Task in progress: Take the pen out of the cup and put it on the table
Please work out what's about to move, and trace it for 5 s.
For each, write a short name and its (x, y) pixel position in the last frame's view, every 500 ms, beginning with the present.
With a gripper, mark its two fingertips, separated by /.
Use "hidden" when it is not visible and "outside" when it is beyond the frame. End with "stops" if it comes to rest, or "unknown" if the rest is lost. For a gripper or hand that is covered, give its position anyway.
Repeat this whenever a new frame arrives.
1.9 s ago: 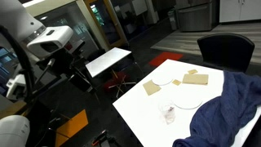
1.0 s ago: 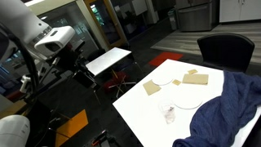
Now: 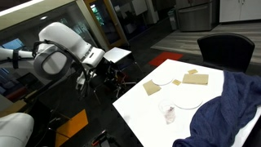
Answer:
gripper: (124, 89)/(124, 77) (134, 98)/(135, 85) (142, 102)/(142, 90) (151, 104)/(150, 92) (160, 107)/(158, 95) (164, 105)/(162, 98) (164, 104)/(162, 96) (164, 105)/(162, 95) (165, 103)/(163, 95) (166, 106)/(165, 99) (167, 109)/(165, 103)

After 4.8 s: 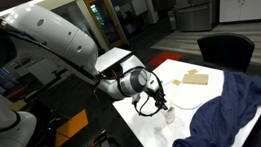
marker pen with red cap: (169, 113) (169, 113) (169, 113) (168, 113) (166, 107) (163, 97) (157, 87) (145, 83) (136, 85) (132, 87) (133, 93)
gripper: (166, 109)/(165, 102) (168, 110)/(166, 103) (170, 110)/(169, 104) (170, 108)/(169, 106) (169, 104)/(168, 101) (166, 95)/(165, 93) (157, 82)/(156, 81) (145, 79)/(144, 78) (136, 82)/(134, 81) (132, 84)/(131, 83) (134, 88)/(133, 88)

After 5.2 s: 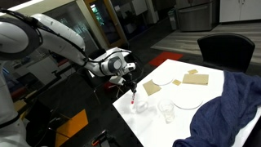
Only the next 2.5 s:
marker pen with red cap: (134, 96) (136, 101) (138, 103) (140, 104) stops
gripper: (135, 92)/(134, 91) (138, 96)/(137, 96) (140, 98)/(138, 97) (143, 97)/(136, 95) (144, 92)/(136, 90) (141, 87)/(132, 85)

